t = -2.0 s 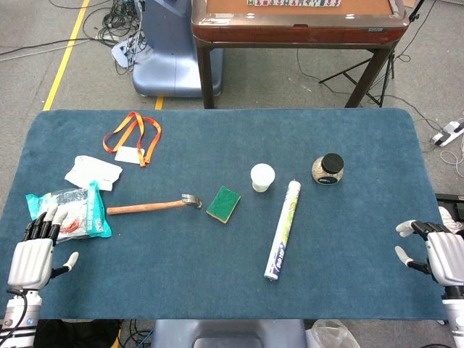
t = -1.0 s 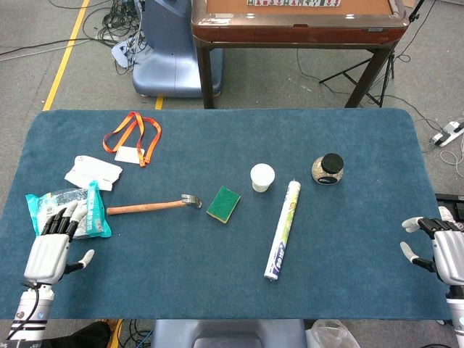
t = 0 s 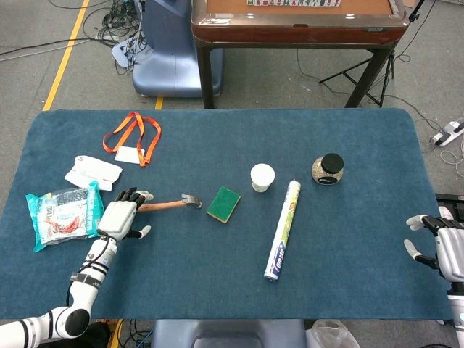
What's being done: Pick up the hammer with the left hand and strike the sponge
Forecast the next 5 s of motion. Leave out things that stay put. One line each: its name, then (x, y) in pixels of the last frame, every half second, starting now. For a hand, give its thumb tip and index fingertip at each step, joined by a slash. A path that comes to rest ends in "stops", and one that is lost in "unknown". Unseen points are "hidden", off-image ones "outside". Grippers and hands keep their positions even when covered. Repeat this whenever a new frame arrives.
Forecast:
wooden-handled claw hammer: (154, 205) (154, 205) (154, 205) (154, 205) (154, 205) (154, 205) (154, 205) (154, 204) (157, 203) (163, 204) (172, 206)
left robot hand: (149, 227)/(152, 196) (155, 221)/(157, 195) (159, 217)/(160, 195) (163, 213)/(163, 197) (165, 211)/(164, 199) (166, 208)/(164, 200) (167, 208)/(164, 200) (168, 206)/(166, 198) (173, 203)/(169, 196) (180, 203)/(176, 195) (187, 206)/(185, 197)

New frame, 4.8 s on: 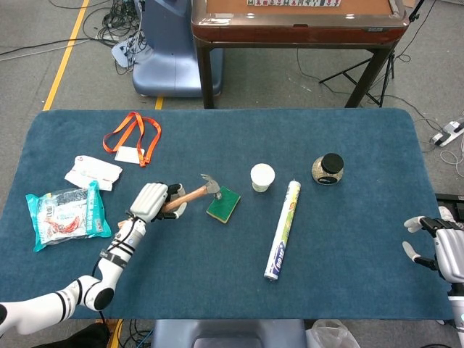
wooden-handled claw hammer: (170, 204) (175, 209) (179, 212) (177, 207) (176, 206) (176, 204) (175, 202) (177, 205) (164, 202) (150, 201) (148, 202)
left robot hand: (185, 203)/(182, 195) (190, 210)/(189, 201) (194, 216)/(195, 206) (193, 211)/(194, 201) (192, 210)/(194, 200) (192, 208)/(193, 198) (192, 206)/(193, 196) (193, 208)/(195, 198) (181, 204)/(182, 194) (168, 201)/(168, 192) (150, 199)/(154, 176)

